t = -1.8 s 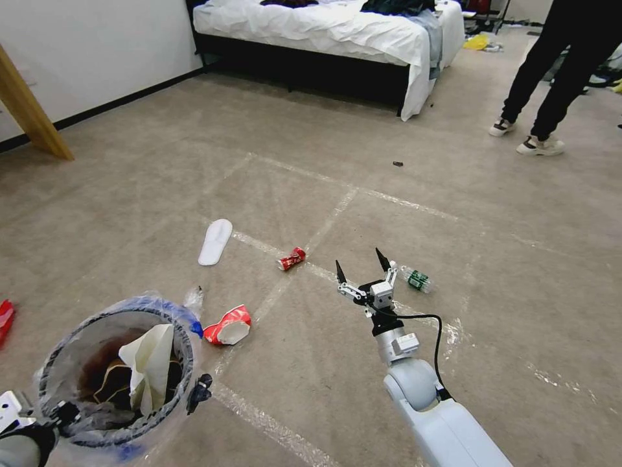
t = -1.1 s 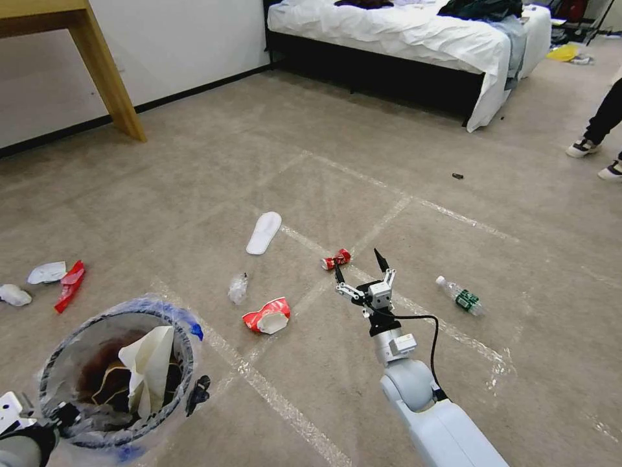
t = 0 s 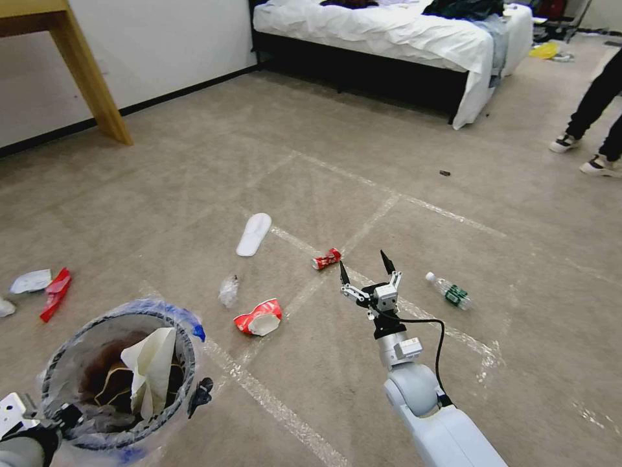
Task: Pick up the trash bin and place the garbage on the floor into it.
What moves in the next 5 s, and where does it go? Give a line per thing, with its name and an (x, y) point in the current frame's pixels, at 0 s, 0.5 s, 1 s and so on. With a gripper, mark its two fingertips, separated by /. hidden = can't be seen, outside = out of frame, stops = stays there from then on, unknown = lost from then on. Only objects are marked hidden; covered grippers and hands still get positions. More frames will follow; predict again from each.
trash bin with plastic liner: (122, 379) (124, 382) (112, 382) (103, 384) (99, 385) (90, 384) (73, 383) (61, 379) stops
crushed red paper cup: (259, 318) (233, 325) (230, 326) (230, 326) (230, 328) (228, 333) (227, 340) (225, 346) (225, 352) (223, 359) (221, 367)
robot's left gripper: (75, 411)/(76, 411) (77, 413)/(77, 413) (63, 415)/(63, 415) (56, 418)/(56, 417) (55, 420)/(55, 420) (38, 417)/(38, 417) (23, 419)/(23, 419) (5, 414)/(5, 414) stops

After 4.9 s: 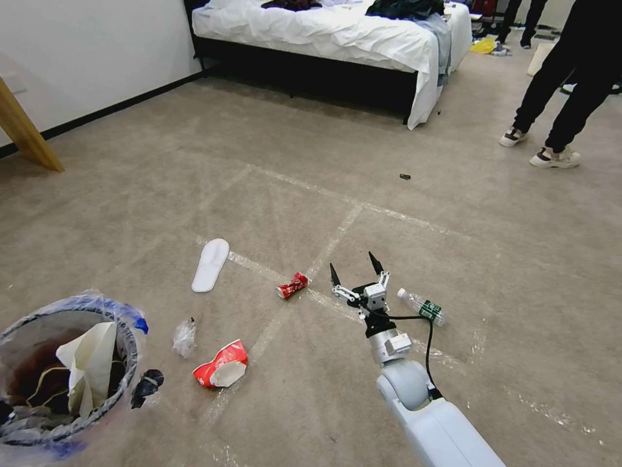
trash bin with plastic liner: (58, 377) (57, 376) (57, 375) (53, 376) (48, 378) (41, 381) (34, 384) (37, 386) (41, 387) (44, 387) (47, 387)
crushed red paper cup: (222, 365) (219, 376) (217, 387) stops
robot's left gripper: (4, 413)/(4, 412) (1, 413)/(1, 413) (4, 411)/(4, 411) outside outside outside outside outside outside stops
robot's right gripper: (371, 254)/(332, 265) (369, 255)/(330, 266) (366, 254)/(328, 265) (352, 234)/(316, 256) (299, 245)/(281, 285) (244, 266)/(234, 310) (210, 321)/(214, 367) (231, 335)/(235, 379) (227, 337)/(228, 379) (228, 346)/(230, 387) (231, 351)/(234, 391)

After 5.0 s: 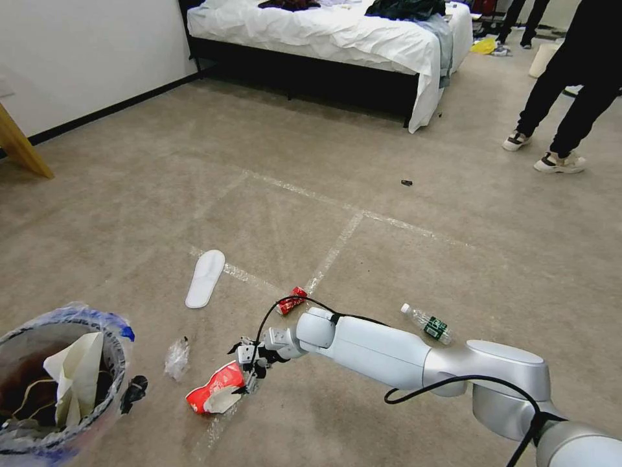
trash bin with plastic liner: (47, 387) (50, 387) (54, 387) (59, 386) (61, 386) (64, 386) (67, 386) (73, 384) (77, 382) stops
robot's left gripper: outside outside (2, 425)/(2, 425) (7, 423)/(7, 423) (8, 425)/(8, 425) (11, 425)/(11, 424) (15, 423)/(16, 422) (24, 419)/(24, 419) (27, 416)/(27, 416) stops
robot's right gripper: (231, 351)/(234, 391) (226, 346)/(230, 384) (218, 346)/(220, 384) (214, 364)/(219, 403) (220, 377)/(225, 416) (226, 372)/(230, 410) (241, 361)/(244, 397) (240, 349)/(242, 384) (243, 337)/(246, 371) (235, 336)/(238, 370) (226, 337)/(231, 372)

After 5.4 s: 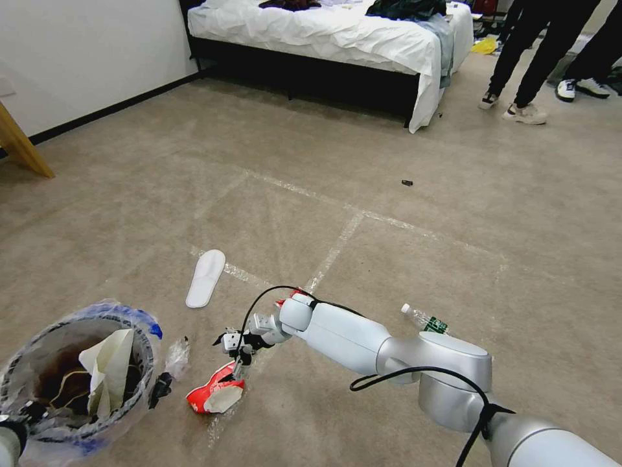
trash bin with plastic liner: (81, 380) (84, 380) (85, 380) (86, 380) (90, 380) (96, 380) (101, 378) (104, 377) stops
robot's left gripper: (34, 413)/(34, 413) (37, 412)/(37, 411) (38, 414)/(38, 413) (39, 414)/(40, 414) (45, 415)/(45, 415) (49, 412)/(50, 412) (55, 410)/(55, 409) (60, 410)/(60, 410) stops
robot's right gripper: (216, 343)/(220, 379) (214, 354)/(216, 392) (214, 367)/(217, 405) (226, 369)/(228, 407) (229, 367)/(230, 405) (230, 360)/(230, 397) (229, 360)/(229, 396) (230, 363)/(231, 400) (232, 369)/(232, 405) (233, 370)/(232, 403) (233, 376)/(231, 396)

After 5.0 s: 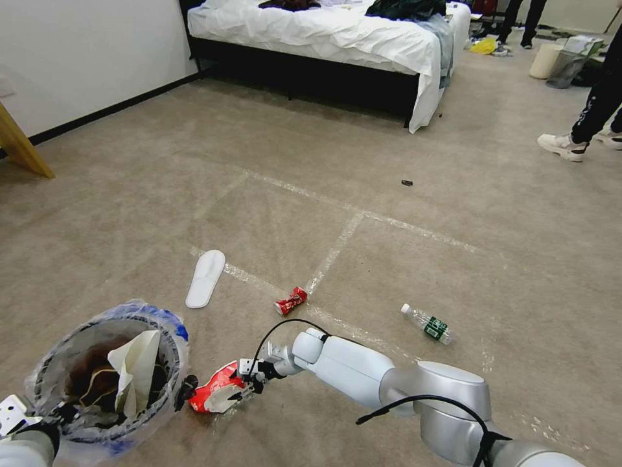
trash bin with plastic liner: (109, 378) (110, 377) (112, 376) (113, 374) (113, 374) (114, 375) (130, 362) (147, 354) (152, 350) (153, 339) (153, 338)
crushed red paper cup: (219, 389) (219, 390) (218, 389) (210, 359) (205, 292) (213, 240) (224, 147) (223, 112) (187, 182) (188, 263) (162, 290)
robot's left gripper: (64, 411)/(65, 411) (66, 410)/(67, 410) (67, 408)/(67, 408) (69, 403)/(69, 403) (65, 405)/(66, 405) (68, 404)/(68, 404) (91, 392)/(91, 392) (109, 381)/(109, 381) (115, 375)/(115, 374) (117, 361)/(118, 361) (117, 362)/(117, 362)
robot's right gripper: (233, 376)/(231, 396) (234, 384)/(233, 391) (234, 386)/(234, 386) (223, 358)/(223, 358) (221, 283)/(221, 283) (225, 243)/(225, 243) (245, 153)/(245, 154) (242, 141)/(242, 141) (218, 207)/(218, 207) (218, 271)/(218, 272) (192, 305)/(192, 306)

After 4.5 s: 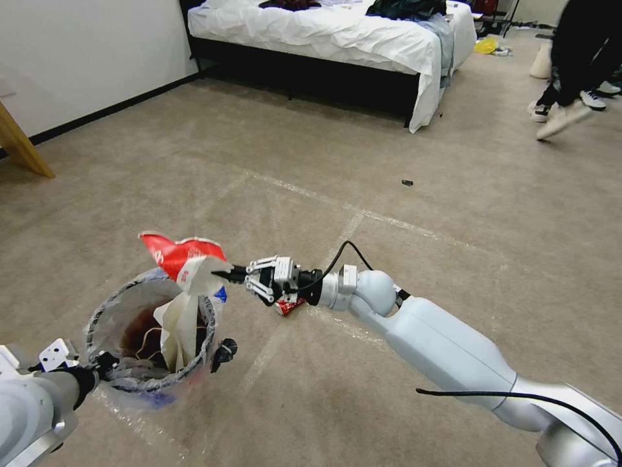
crushed red paper cup: (188, 263) (162, 290) (141, 311) (139, 311) (140, 311) (154, 315) (169, 323) (172, 345) (174, 359) stops
robot's left gripper: (117, 361)/(118, 361) (117, 362)/(117, 362) (117, 362)/(117, 362) (119, 363)/(119, 363) (118, 364)/(118, 364) (115, 367)/(115, 367) (114, 370)/(114, 370) (119, 371)/(119, 371) stops
robot's right gripper: (218, 271)/(218, 272) (192, 305)/(192, 306) (179, 315)/(179, 315) (177, 311)/(177, 311) (176, 310)/(176, 310) (181, 310)/(181, 316) (183, 298)/(181, 325) (182, 282)/(179, 332) (169, 280)/(169, 333) (162, 253)/(159, 307) (248, 111)/(215, 152)

